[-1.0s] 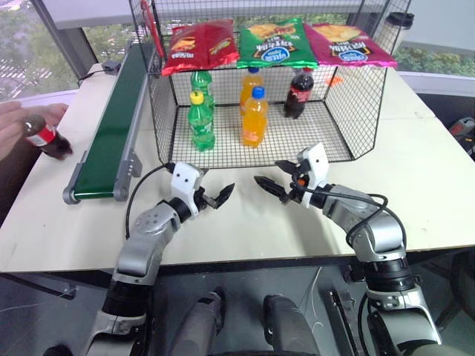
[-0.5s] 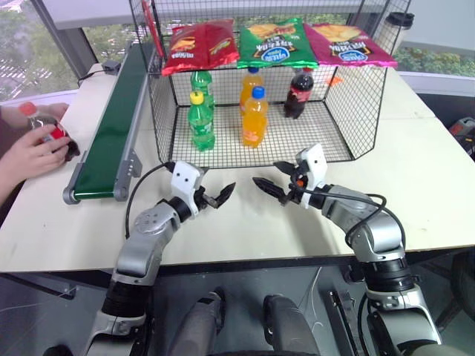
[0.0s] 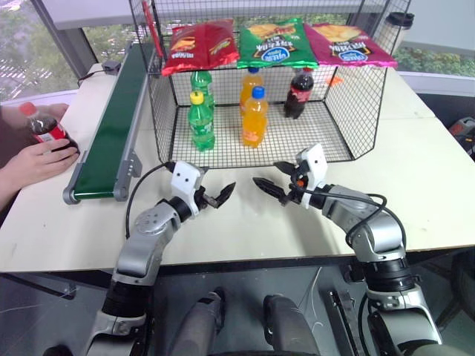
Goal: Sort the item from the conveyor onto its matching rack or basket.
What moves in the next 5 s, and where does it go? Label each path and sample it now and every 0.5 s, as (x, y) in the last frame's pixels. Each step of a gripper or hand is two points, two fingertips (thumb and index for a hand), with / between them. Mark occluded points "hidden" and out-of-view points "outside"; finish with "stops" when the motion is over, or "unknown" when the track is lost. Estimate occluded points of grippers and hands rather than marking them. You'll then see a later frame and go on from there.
red-capped cola bottle: (50, 134) (46, 127) (68, 86) (105, 68) (117, 72) (108, 94) (96, 120) (87, 143) (90, 116) (194, 148) (257, 171)
left gripper: (209, 168)/(236, 182) (210, 167)/(237, 181) (208, 165)/(235, 181) (205, 162)/(231, 180) (152, 143)/(186, 154) (83, 145)/(121, 142) (82, 151)/(121, 148) (84, 154)/(119, 154) (91, 131)/(129, 130) (190, 164)/(218, 175) (258, 183)/(272, 200)
right gripper: (252, 178)/(273, 163) (252, 178)/(273, 163) (251, 180)/(272, 163) (249, 183)/(269, 164) (243, 185)/(261, 161) (235, 185)/(251, 157) (232, 191)/(246, 159) (236, 192)/(250, 161) (238, 191)/(253, 160) (240, 160)/(259, 136) (242, 151)/(262, 129)
human hand on the left: (49, 141)/(69, 141) (47, 129)/(67, 129) (37, 95)/(54, 96) (18, 92)/(33, 95) (39, 138)/(50, 134) outside outside (44, 139)/(54, 131) outside outside outside
human hand on the right: (61, 116)/(69, 105) (61, 114)/(70, 104) (59, 113)/(69, 103) (59, 114)/(69, 103) (62, 113)/(72, 101) (62, 113)/(71, 103) (58, 116)/(66, 108) (50, 125)/(57, 117) (53, 125)/(62, 118) stops

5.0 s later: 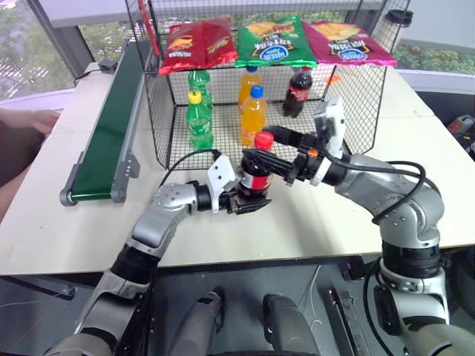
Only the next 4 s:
red-capped cola bottle: (257, 171) (262, 171) (277, 155) (297, 132) (310, 123) stops
left gripper: (258, 183)/(272, 200) (263, 184)/(277, 201) (253, 173)/(270, 194) (232, 157)/(255, 184) (217, 147)/(246, 165) (217, 154)/(245, 172) (218, 156)/(245, 174) (217, 156)/(243, 174) (215, 159)/(240, 177)
right gripper: (242, 151)/(262, 129) (246, 146)/(257, 133) (265, 126)/(275, 118) (292, 99)/(304, 94) (309, 92)/(324, 88) (310, 90)/(327, 86) (298, 89)/(330, 79) (307, 91)/(338, 81) (268, 179)/(289, 165)
human hand on the right: (53, 124)/(61, 114) (55, 117)/(63, 110) (58, 114)/(67, 106) stops

